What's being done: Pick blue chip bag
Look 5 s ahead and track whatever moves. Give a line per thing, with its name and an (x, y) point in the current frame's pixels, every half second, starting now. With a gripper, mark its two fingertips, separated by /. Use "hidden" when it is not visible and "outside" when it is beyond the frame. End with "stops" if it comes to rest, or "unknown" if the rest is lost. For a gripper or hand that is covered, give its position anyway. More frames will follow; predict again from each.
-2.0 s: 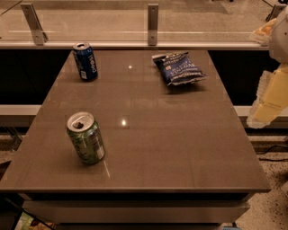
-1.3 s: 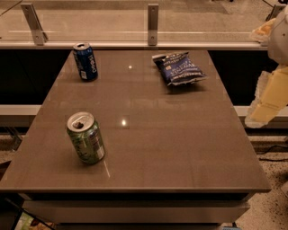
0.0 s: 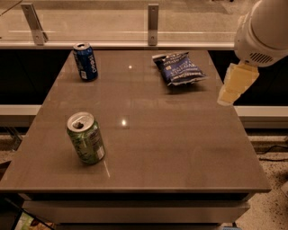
robot gripper: (223, 102)/(241, 22) (223, 102)/(240, 22) (221, 103)/(238, 24) (218, 102)/(232, 29) (215, 102)/(225, 34) (210, 102)/(216, 39) (204, 101)/(205, 42) (197, 98)/(195, 41) (192, 97)/(187, 42) (188, 97)/(183, 44) (188, 97)/(182, 44)

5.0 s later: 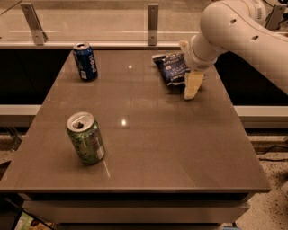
blue chip bag: (179, 69) (179, 69) (179, 69) (178, 67) (174, 63) (172, 61) (172, 61) (172, 60) (170, 60) (172, 54) (174, 49)
robot gripper: (188, 97)/(182, 44) (192, 92)/(191, 38) (192, 89)/(193, 35) (190, 86)/(191, 39) (188, 77)/(187, 49) (187, 70)/(187, 55) (186, 68)/(186, 58) (186, 66)/(186, 57) (186, 62)/(185, 53) (190, 56)/(189, 46) (194, 49)/(193, 40)

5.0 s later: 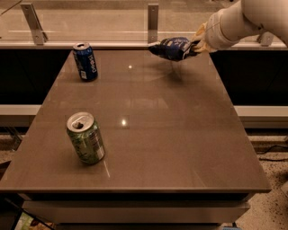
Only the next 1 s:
blue chip bag: (174, 49) (174, 41) (174, 33)
robot gripper: (194, 49)/(193, 40) (196, 43)/(194, 34) (197, 35)/(195, 26)

